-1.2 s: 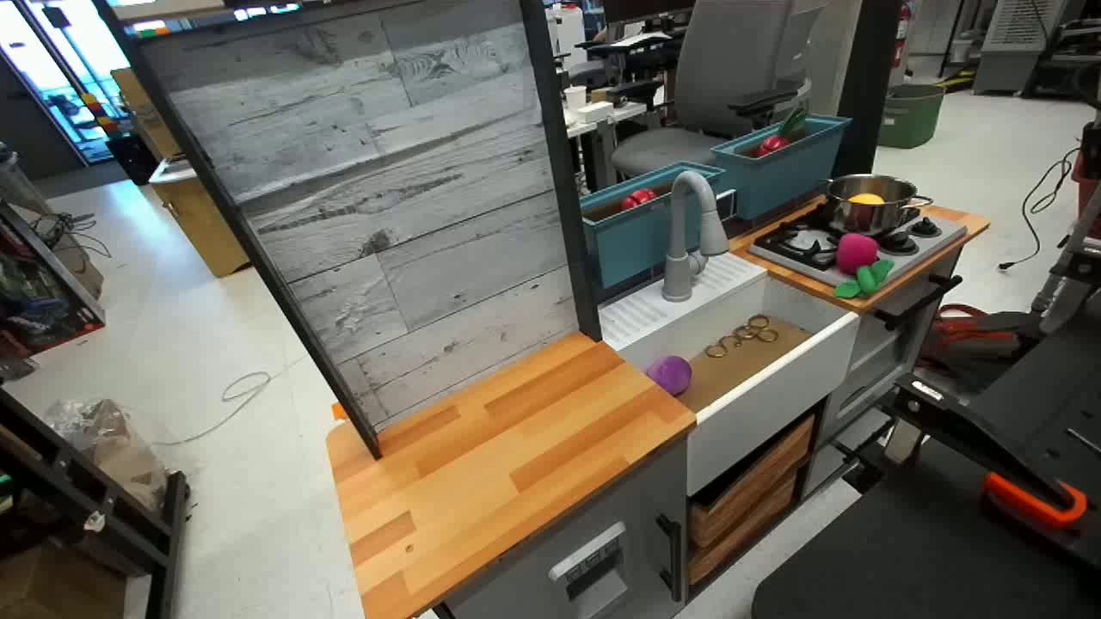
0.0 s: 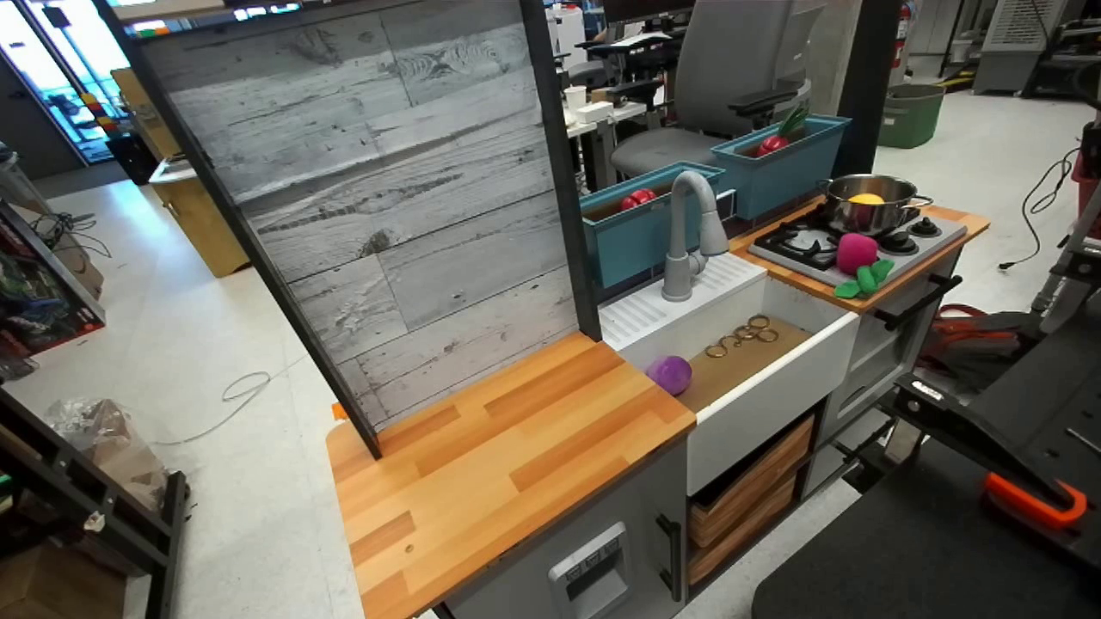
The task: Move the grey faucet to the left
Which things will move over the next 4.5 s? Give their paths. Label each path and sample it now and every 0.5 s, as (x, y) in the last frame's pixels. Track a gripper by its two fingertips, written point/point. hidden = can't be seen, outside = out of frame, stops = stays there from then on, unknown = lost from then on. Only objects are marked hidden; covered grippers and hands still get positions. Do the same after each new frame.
gripper: outside (944, 30)/(881, 51) (833, 142)/(776, 169) (780, 189)/(728, 212) (752, 228)/(704, 252) (724, 244)/(677, 269) (705, 254)/(658, 278) (640, 269)/(592, 294) (667, 261)/(617, 282) (745, 194)/(684, 213)

